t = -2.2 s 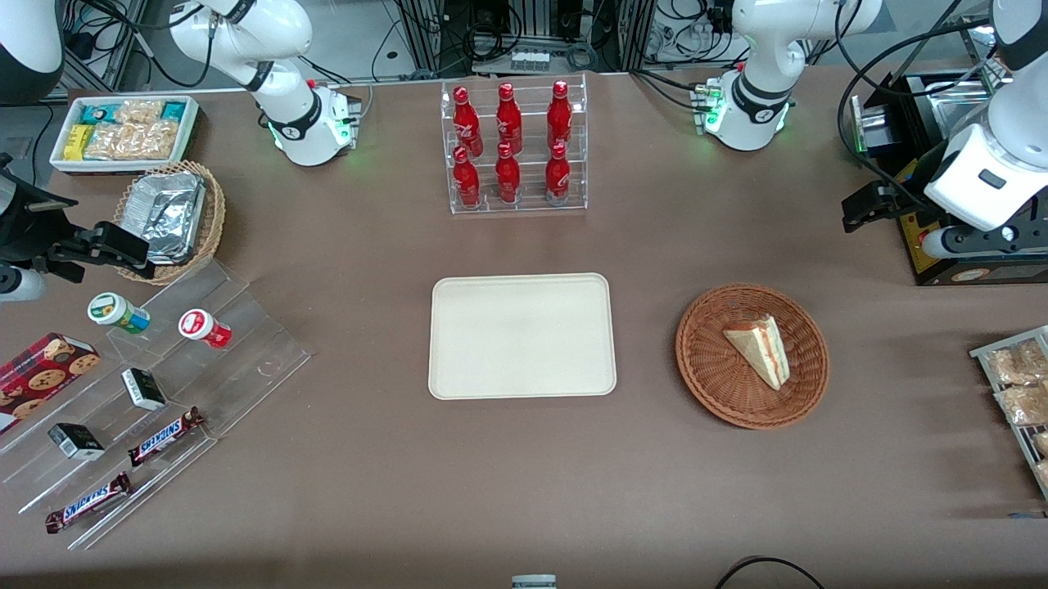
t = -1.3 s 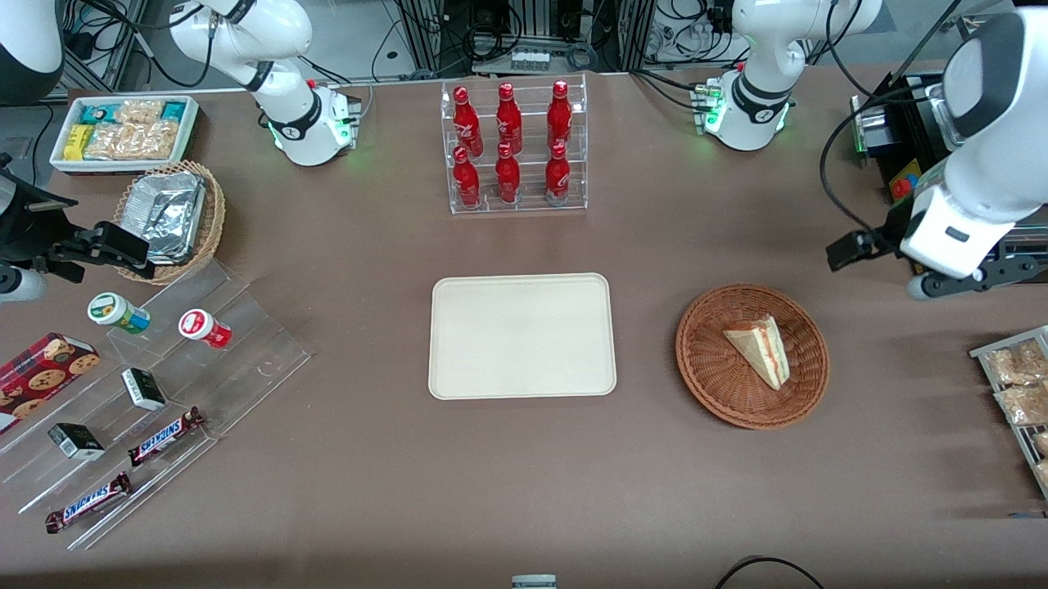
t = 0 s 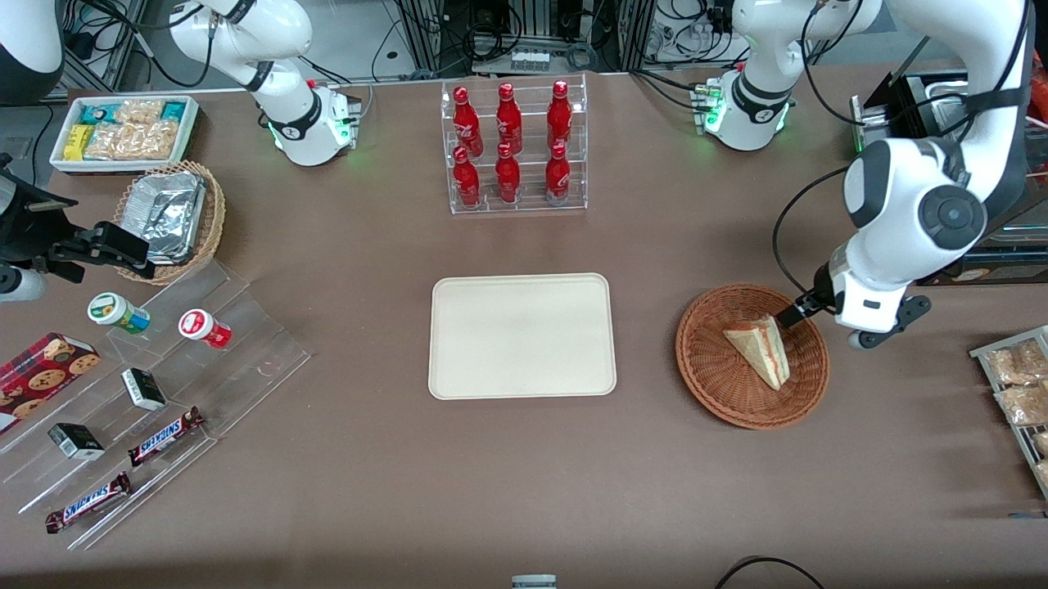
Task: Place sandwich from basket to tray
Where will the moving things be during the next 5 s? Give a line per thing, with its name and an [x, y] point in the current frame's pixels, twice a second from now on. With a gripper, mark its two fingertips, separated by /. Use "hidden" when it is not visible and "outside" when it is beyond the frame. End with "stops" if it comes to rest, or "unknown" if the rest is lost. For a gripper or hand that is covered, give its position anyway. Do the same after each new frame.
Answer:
triangular sandwich: [758, 350] [758, 350] [758, 350] [758, 350] [758, 350] [754, 348] [747, 345] [692, 336] [644, 339] [587, 347] [574, 353]
gripper: [783, 320]/[822, 295] [766, 330]/[803, 305] [755, 338]/[790, 313] [748, 341]/[776, 321] [755, 335]/[764, 329] [764, 332]/[769, 328] [747, 326]/[754, 323] [693, 311]/[699, 309] [642, 307]/[649, 306] [591, 320]/[598, 321] [569, 333]/[576, 333]

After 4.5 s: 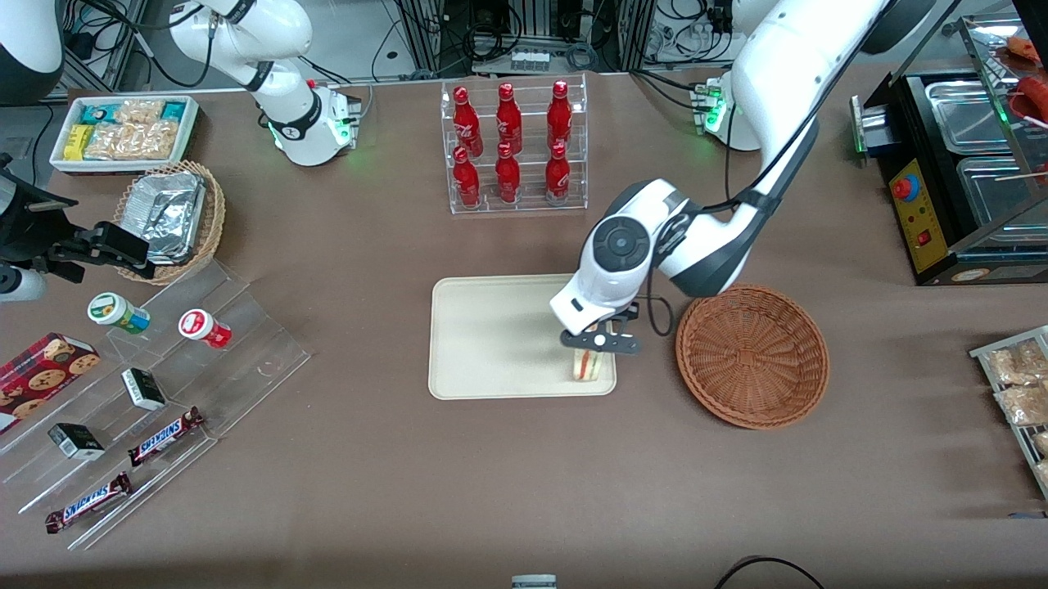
triangular sandwich: [588, 347] [574, 353] [562, 358] stops
gripper: [592, 320]/[599, 320] [570, 332]/[576, 333] [560, 339]/[566, 339] [553, 339]/[574, 340] [540, 341]/[585, 340] [541, 354]/[588, 350] [579, 371]/[628, 361] [636, 371]/[689, 358] [731, 362]/[791, 355] [830, 340]/[895, 331] [850, 304]/[916, 293]

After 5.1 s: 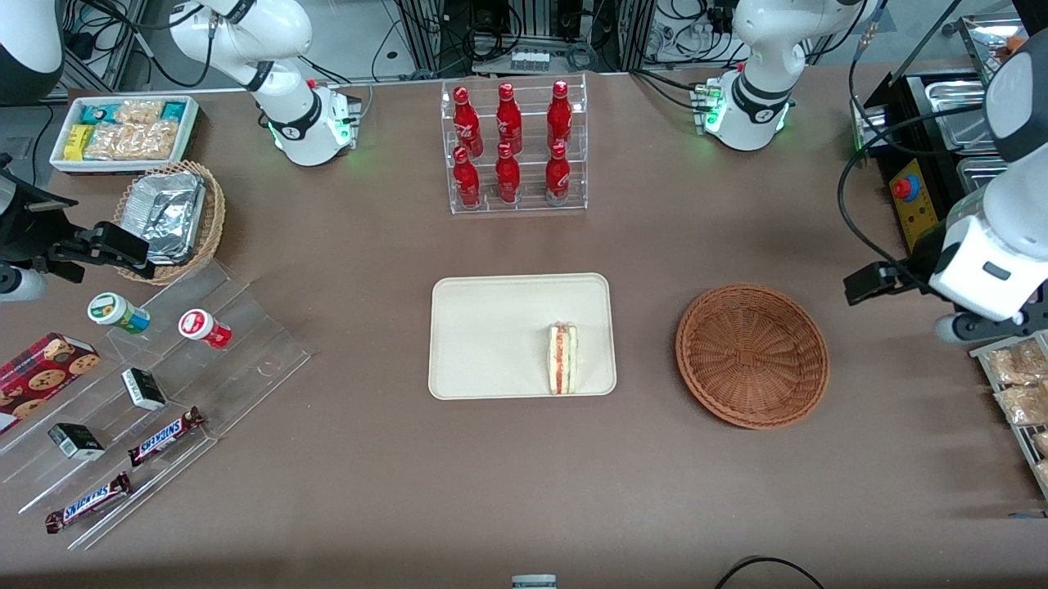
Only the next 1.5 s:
gripper: [852, 299]/[917, 287] [854, 266]/[918, 253] [855, 246]/[917, 231] [844, 235]/[906, 221]

